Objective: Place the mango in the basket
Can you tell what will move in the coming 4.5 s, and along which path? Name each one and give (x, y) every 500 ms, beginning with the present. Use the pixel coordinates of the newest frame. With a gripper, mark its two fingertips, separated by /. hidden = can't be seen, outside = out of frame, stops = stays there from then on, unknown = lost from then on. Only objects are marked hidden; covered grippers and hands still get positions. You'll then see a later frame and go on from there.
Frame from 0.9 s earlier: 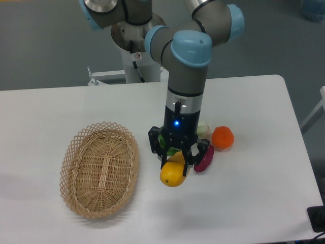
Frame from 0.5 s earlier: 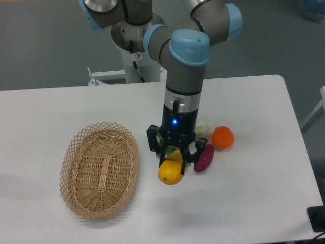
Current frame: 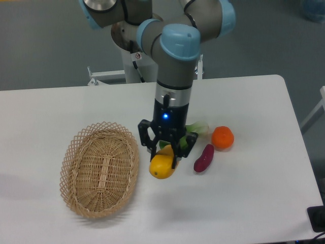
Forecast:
yellow mango: (164, 162) (137, 162) (111, 164) (101, 164) (99, 163) (98, 166) stops
gripper: (176, 167)/(156, 161) (147, 166)/(128, 161) (115, 171)/(99, 165) (104, 171)/(90, 164) (102, 170)/(89, 163) (102, 170)/(86, 162) (105, 171)/(82, 159) (139, 167)/(111, 160) (189, 150)/(158, 143) (228, 123)/(198, 111)

